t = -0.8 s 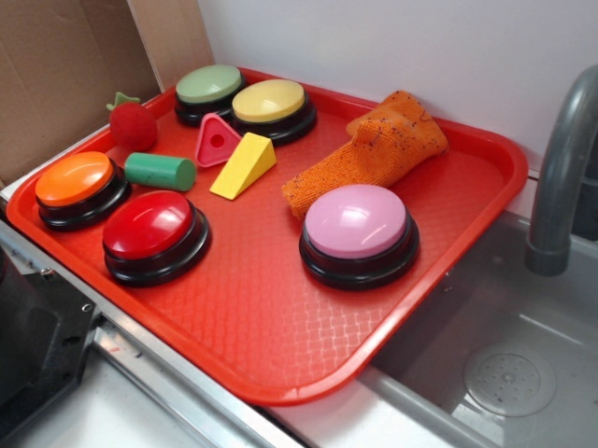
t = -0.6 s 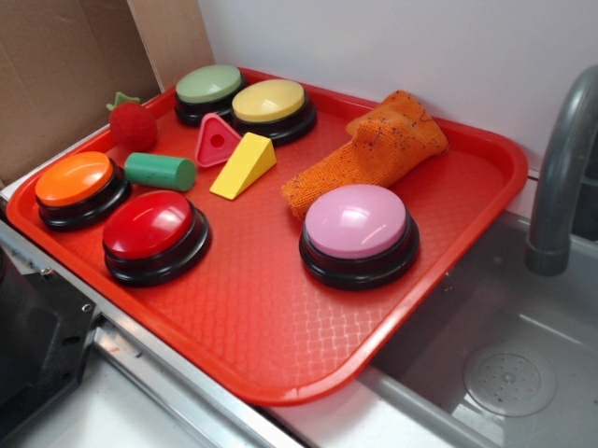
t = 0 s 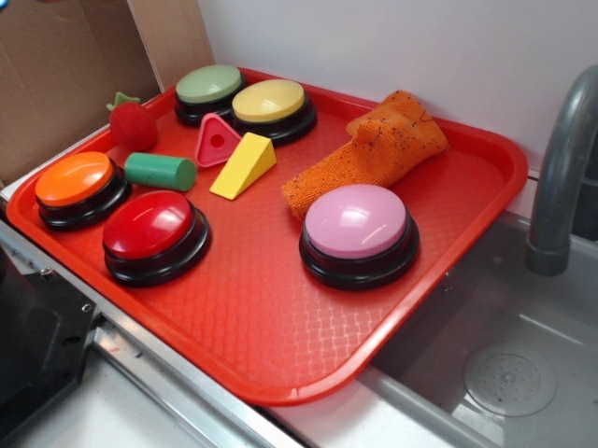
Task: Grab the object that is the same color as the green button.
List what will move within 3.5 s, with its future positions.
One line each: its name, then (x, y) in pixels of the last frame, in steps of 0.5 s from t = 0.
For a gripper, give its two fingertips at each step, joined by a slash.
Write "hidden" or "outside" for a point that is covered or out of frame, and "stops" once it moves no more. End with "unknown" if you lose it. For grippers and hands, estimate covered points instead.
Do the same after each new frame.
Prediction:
green cylinder block: (160, 172) (160, 172) (160, 172) (160, 172) (160, 172) (163, 172) (162, 159) (136, 94)
pink triangular peg toy: (217, 141) (217, 141) (217, 141) (217, 141) (219, 142) (223, 144) (230, 147) (223, 148)
robot's right gripper: (5, 6)/outside (64, 60)/(141, 31) (90, 118)/(156, 86) (115, 161)/(171, 128) (133, 192)/(184, 160) (149, 194)/(188, 170) (146, 172)/(192, 154) (121, 100)/(171, 89)

